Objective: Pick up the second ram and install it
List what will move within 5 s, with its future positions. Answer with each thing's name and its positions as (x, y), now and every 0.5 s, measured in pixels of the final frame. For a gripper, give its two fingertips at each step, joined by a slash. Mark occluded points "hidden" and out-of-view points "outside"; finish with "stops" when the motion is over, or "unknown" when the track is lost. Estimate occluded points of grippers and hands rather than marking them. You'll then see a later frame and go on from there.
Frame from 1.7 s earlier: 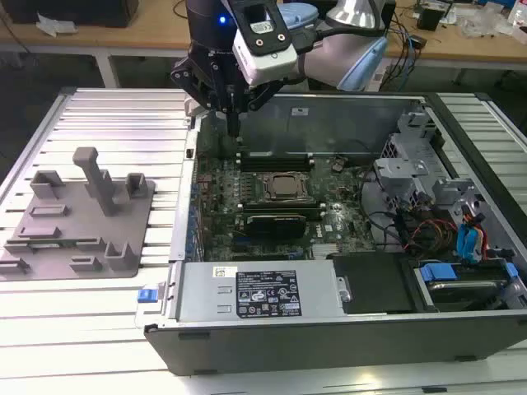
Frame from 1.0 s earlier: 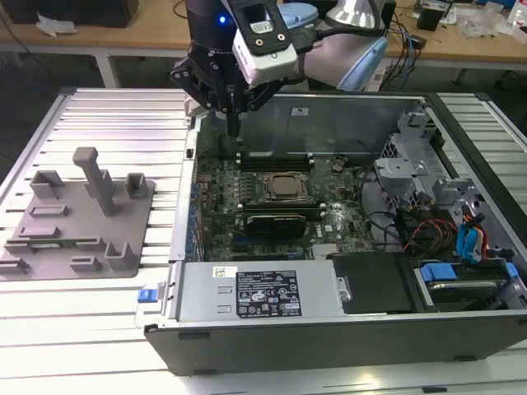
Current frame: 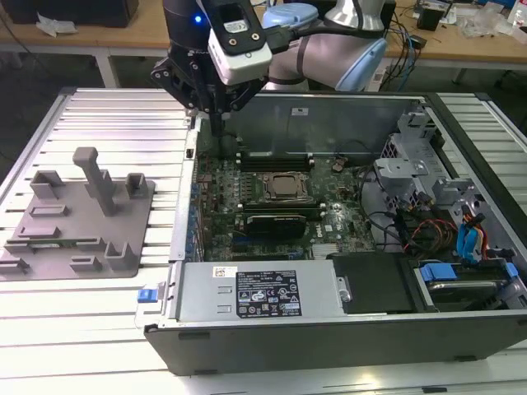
gripper: (216, 147)/(216, 147) (205, 147)/(205, 147) (200, 147)/(200, 147) (192, 147)/(192, 147) (186, 147)/(186, 147) (177, 147)/(177, 147) (170, 147)/(170, 147) (159, 147)/(159, 147) (152, 147)/(152, 147) (137, 147)/(137, 147) (120, 147)/(120, 147)

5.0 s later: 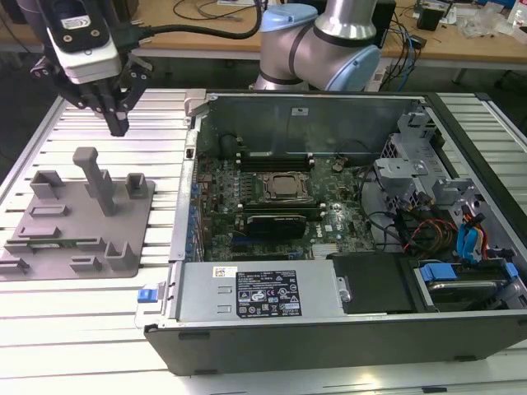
gripper: (120, 147)/(120, 147) (110, 147)/(110, 147) (99, 147)/(99, 147) (82, 147)/(82, 147) (62, 148)/(62, 148) (51, 150)/(51, 150) (45, 154)/(45, 154) (40, 160)/(40, 160) (35, 170)/(35, 170) (29, 181)/(29, 181) (24, 191)/(24, 191)

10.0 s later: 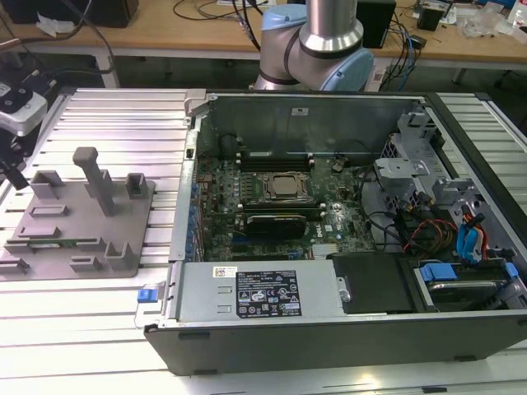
gripper: (18, 200)/(18, 200) (17, 201)/(17, 201) (16, 201)/(16, 201) (15, 202)/(15, 202) (14, 203)/(14, 203) (13, 204)/(13, 204) (14, 205)/(14, 205) (17, 209)/(17, 209) (20, 213)/(20, 213) (22, 216)/(22, 216) (23, 217)/(23, 217)

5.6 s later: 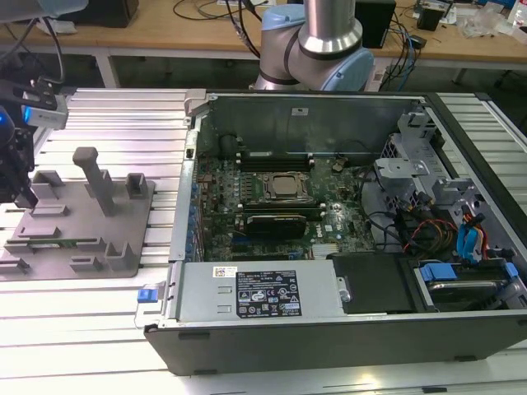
gripper: (25, 220)/(25, 220) (26, 221)/(26, 221) (28, 226)/(28, 226) (30, 235)/(30, 235) (33, 243)/(33, 243) (34, 248)/(34, 248) (36, 251)/(36, 251) (37, 252)/(37, 252) (40, 246)/(35, 258) (42, 248)/(36, 262) (41, 250)/(37, 264)

